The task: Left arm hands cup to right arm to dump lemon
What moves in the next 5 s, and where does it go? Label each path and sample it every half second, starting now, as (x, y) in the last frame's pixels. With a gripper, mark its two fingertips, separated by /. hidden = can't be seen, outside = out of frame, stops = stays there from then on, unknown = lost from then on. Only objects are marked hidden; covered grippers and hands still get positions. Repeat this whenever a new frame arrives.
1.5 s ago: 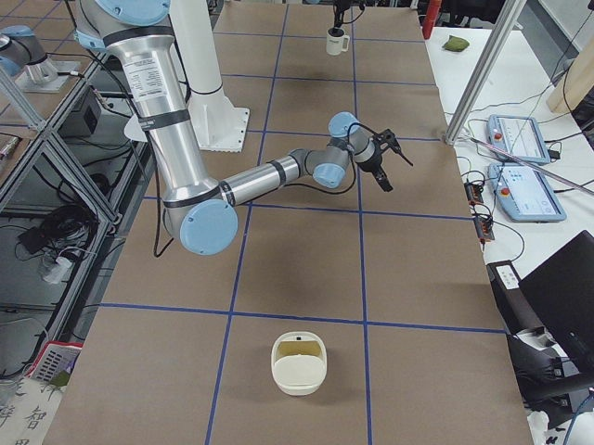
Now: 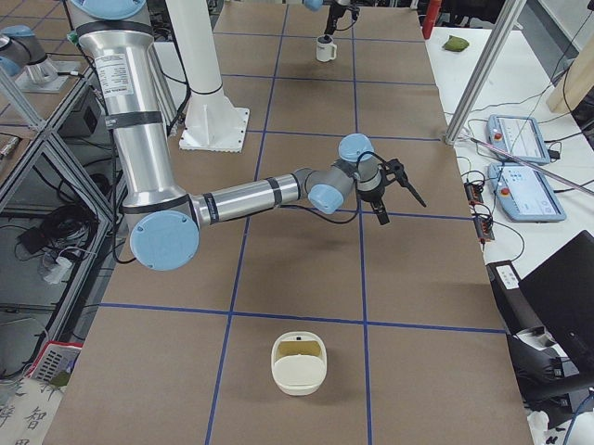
robot's left gripper: (325, 36)/(325, 40) (331, 22)/(331, 31) (341, 1)/(340, 9) outside outside outside outside/(340, 1) outside/(340, 1) outside stops
robot's right gripper: (375, 201)/(385, 222) (373, 215)/(384, 238) (356, 246)/(370, 271) (316, 260)/(326, 288) (307, 263)/(316, 293) (316, 258)/(326, 288) (321, 256)/(331, 286) (322, 256)/(333, 286) (322, 257)/(332, 287) stops

